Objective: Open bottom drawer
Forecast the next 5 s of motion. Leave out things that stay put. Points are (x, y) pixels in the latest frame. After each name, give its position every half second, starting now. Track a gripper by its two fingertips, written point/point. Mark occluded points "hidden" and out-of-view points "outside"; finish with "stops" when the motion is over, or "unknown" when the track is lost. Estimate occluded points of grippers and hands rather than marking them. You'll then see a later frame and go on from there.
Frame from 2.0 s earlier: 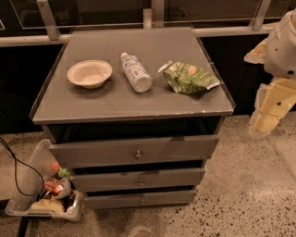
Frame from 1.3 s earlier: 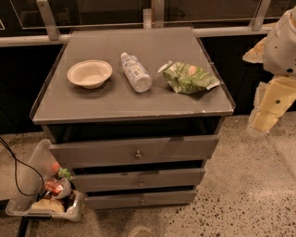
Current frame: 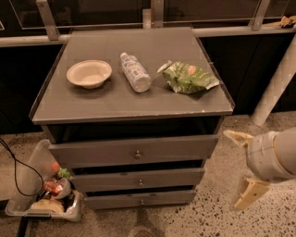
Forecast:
robot gripper with yellow fingers: (224, 132)/(234, 209) (221, 135)/(230, 210) (217, 146)/(221, 214) (214, 159)/(211, 219) (213, 168)/(205, 222) (205, 169)/(200, 225) (196, 176)/(194, 231) (190, 185)/(190, 235) (189, 187)/(188, 235) (185, 188)/(184, 235) (179, 189)/(179, 235)

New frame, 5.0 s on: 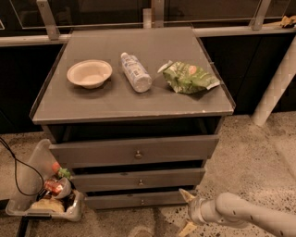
robot gripper with yellow fingers: (179, 189)/(179, 235) (178, 190)/(177, 234) (177, 189)/(175, 231) (176, 188)/(172, 228) (175, 186)/(170, 223) (174, 186)/(168, 222) (173, 187)/(166, 221) (173, 187)/(165, 219) (172, 187)/(165, 215) (170, 188)/(166, 204) (169, 189)/(166, 202)

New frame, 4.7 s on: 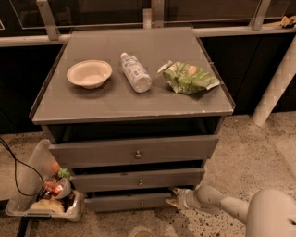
grey bottom drawer: (140, 199) (140, 200) (140, 202) (140, 204) stops
robot gripper with yellow fingers: (169, 188)/(166, 200) (169, 190)/(166, 202) (170, 196)/(168, 206) (171, 200)/(170, 210) (171, 200)/(170, 214) (171, 200)/(169, 217) (174, 194)/(170, 224) (176, 190)/(170, 230) (170, 193)/(165, 232) (169, 194)/(164, 229) (167, 198)/(163, 220)

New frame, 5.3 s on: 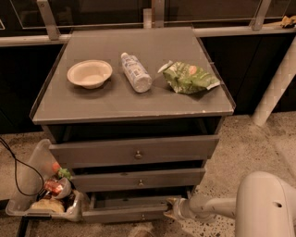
grey bottom drawer: (140, 205) (140, 206) (140, 206) (140, 206) (140, 207) (140, 207) (140, 208) (140, 210) (140, 211) stops
robot gripper with yellow fingers: (166, 200)/(164, 213) (166, 201)/(164, 215) (166, 202)/(164, 216) (166, 202)/(164, 216) (169, 202)/(166, 221) (173, 202)/(170, 229) (177, 203)/(173, 235) (176, 206)/(173, 233) (176, 209)/(172, 228) (175, 211)/(171, 226) (175, 211)/(171, 226)

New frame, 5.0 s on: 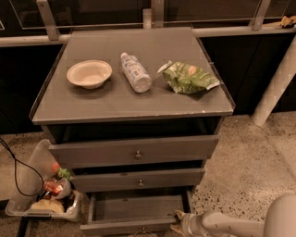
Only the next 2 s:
grey bottom drawer: (140, 212) (140, 215) (140, 218) (141, 221) (141, 221)
robot gripper with yellow fingers: (175, 211)/(171, 226) (174, 214)/(171, 229) (174, 218)/(171, 233) (175, 222)/(173, 235) (176, 223)/(173, 235)

